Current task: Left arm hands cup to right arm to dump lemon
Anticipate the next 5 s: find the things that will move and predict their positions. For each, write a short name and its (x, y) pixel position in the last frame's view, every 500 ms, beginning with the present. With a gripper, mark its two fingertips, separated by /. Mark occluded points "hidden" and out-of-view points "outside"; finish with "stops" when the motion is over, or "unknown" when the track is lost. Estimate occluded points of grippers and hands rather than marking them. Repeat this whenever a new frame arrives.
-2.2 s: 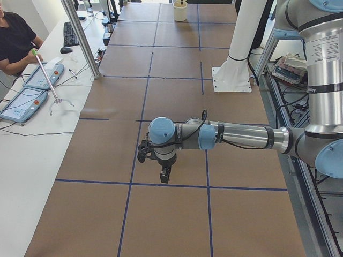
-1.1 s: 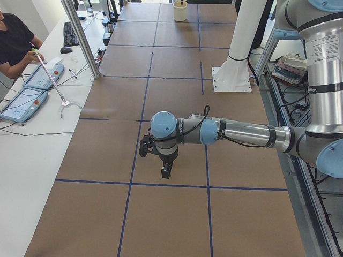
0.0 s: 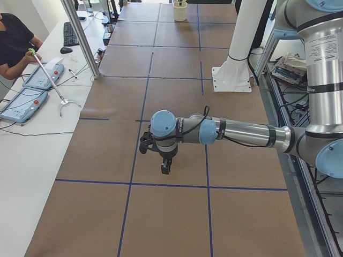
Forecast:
white mug: hidden (165, 147) (165, 147) (165, 147) (163, 144) (157, 136) (149, 112) (141, 85) (136, 64) (141, 59) (145, 54)
robot's left gripper: (168, 170)/(172, 152) (167, 158)/(171, 142) (166, 153)/(168, 138) (164, 154)/(166, 140) (166, 154)/(167, 145) (159, 141)/(159, 141) (144, 108)/(144, 107) (139, 79)/(139, 79) (139, 64)/(139, 63) (147, 55)/(147, 54) (152, 52)/(152, 52)
robot's right gripper: (183, 7)/(182, 3) (182, 11)/(179, 8) (181, 13)/(177, 10) (178, 15)/(174, 12) (175, 19)/(171, 17) (167, 28)/(162, 24) (163, 42)/(158, 36) (160, 48)/(155, 42) (158, 53)/(154, 47) (156, 55)/(152, 48) (156, 56)/(153, 48)

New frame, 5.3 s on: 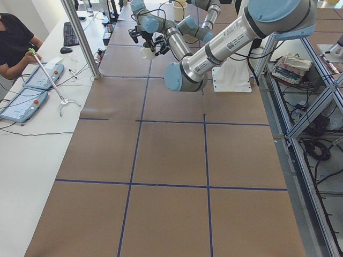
white mug: (148, 51) (150, 51) (151, 50) (152, 51) (155, 47) (160, 31) (166, 15) (169, 5) hidden hidden hidden
robot's left gripper: (154, 52)/(153, 51) (155, 51)/(155, 51) (156, 50)/(156, 50) (157, 49)/(156, 47) (157, 47)/(151, 38) (156, 50)/(150, 41) stops
robot's right gripper: (156, 56)/(153, 48) (156, 56)/(153, 48) (156, 56)/(153, 49) (157, 57)/(153, 50) (158, 57)/(155, 49) (162, 38)/(159, 30) (167, 18)/(166, 11) (174, 9)/(174, 6) (177, 3)/(178, 4) outside/(178, 4) outside/(178, 2)

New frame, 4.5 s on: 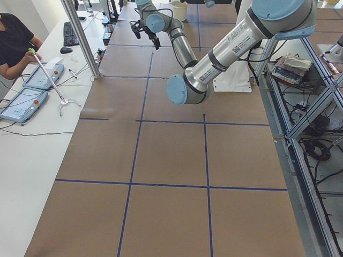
white mug: hidden hidden hidden hidden hidden hidden hidden (159, 6) (157, 20) (155, 33) (153, 45)
robot's right gripper: outside/(178, 4) outside/(178, 3) outside outside outside outside outside/(170, 0) (160, 2)/(162, 11) (155, 18)/(156, 21) (154, 36)/(154, 35) (157, 52)/(155, 47)

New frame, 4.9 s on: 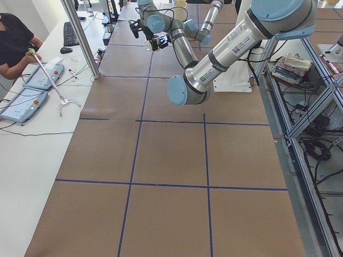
white mug: (153, 44) (153, 47) (154, 49) (155, 51) (154, 51) (154, 50) (153, 49) (149, 47) (150, 71) (153, 101) (158, 124)
robot's left gripper: (154, 51)/(149, 41) (154, 51)/(149, 41) (157, 53)/(153, 44) (159, 55)/(155, 47) (158, 52)/(157, 51) (158, 51)/(158, 50) (159, 49)/(159, 48) (153, 46)/(153, 46) (151, 71)/(151, 70) (151, 104)/(151, 103) (163, 130)/(163, 130)
robot's right gripper: (156, 49)/(155, 45) (159, 58)/(157, 51) (159, 59)/(157, 51) (158, 58)/(156, 51) (157, 58)/(155, 50) (157, 58)/(155, 50) (158, 61)/(156, 52) (159, 63)/(157, 54) (155, 58)/(153, 49) (147, 43)/(146, 36) (153, 26)/(152, 21)

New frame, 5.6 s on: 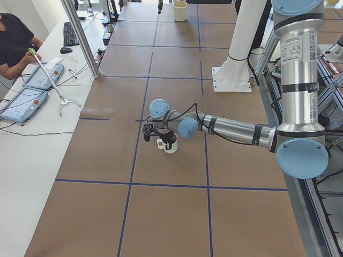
white mug: (169, 144) (164, 142) (162, 142) (162, 142) (162, 142) hidden hidden hidden hidden hidden hidden
robot's left gripper: (170, 147)/(170, 146) (165, 144)/(165, 143) (162, 146)/(162, 145) (163, 147)/(163, 142) (158, 148)/(160, 133) (154, 156)/(157, 140) (155, 175)/(157, 156) (156, 182)/(160, 162) (157, 179)/(160, 159) (158, 180)/(162, 161) (159, 184)/(162, 164)
robot's right gripper: (162, 15)/(161, 10) (165, 9)/(166, 5) (169, 8)/(169, 4) (169, 8)/(169, 4) (174, 8)/(173, 3) (181, 8)/(181, 4) (183, 5)/(184, 2) stops

